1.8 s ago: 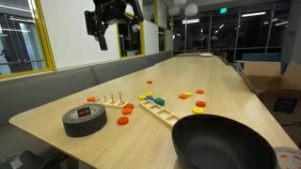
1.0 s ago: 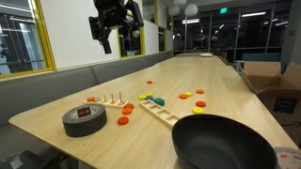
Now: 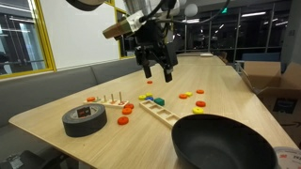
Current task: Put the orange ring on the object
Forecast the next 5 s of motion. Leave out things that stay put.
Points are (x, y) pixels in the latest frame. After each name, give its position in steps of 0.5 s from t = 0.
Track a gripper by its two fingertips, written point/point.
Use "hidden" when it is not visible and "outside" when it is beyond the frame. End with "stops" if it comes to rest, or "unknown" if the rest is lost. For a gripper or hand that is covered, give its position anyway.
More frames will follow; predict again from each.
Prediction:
dark orange ring: (201, 104) (201, 104) (201, 104) hidden (200, 104) (200, 104) (200, 104) (200, 104) (200, 103) (188, 96) (169, 89)
gripper: (168, 81)/(149, 78) (178, 93)/(162, 85) (188, 101)/(174, 92) (190, 109)/(179, 98) (202, 118)/(192, 106) (205, 115)/(195, 104) (207, 112)/(197, 101) (208, 112)/(199, 103) (206, 108)/(201, 103) (198, 105)/(194, 101) (173, 90)/(169, 86)

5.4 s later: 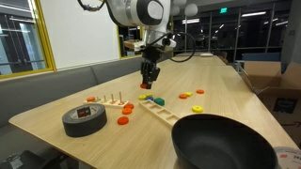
dark orange ring: (144, 86) (129, 87) (121, 88) (116, 88) (112, 89) (111, 88) (112, 89) (115, 90) (117, 91) (118, 91) (120, 91)
gripper: (149, 89)/(145, 86) (133, 90)/(129, 87) (126, 91)/(122, 89) (122, 91)/(119, 88) (116, 92)/(112, 89) (116, 92)/(112, 89) (118, 90)/(114, 88) (120, 92)/(116, 89) (122, 93)/(118, 91) (123, 93)/(119, 91) (125, 93)/(121, 90)

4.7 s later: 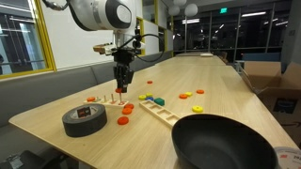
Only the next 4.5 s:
dark orange ring: (119, 91) (121, 91) (121, 91) (120, 92) (118, 93) (118, 100) (119, 103) stops
gripper: (124, 93)/(120, 90) (126, 93)/(122, 90) (126, 93)/(122, 90) (125, 93)/(121, 91) (123, 95)/(118, 93) (123, 97)/(116, 93) (125, 89)/(115, 85) (118, 63)/(103, 62) (106, 37)/(83, 36) (99, 25)/(74, 24)

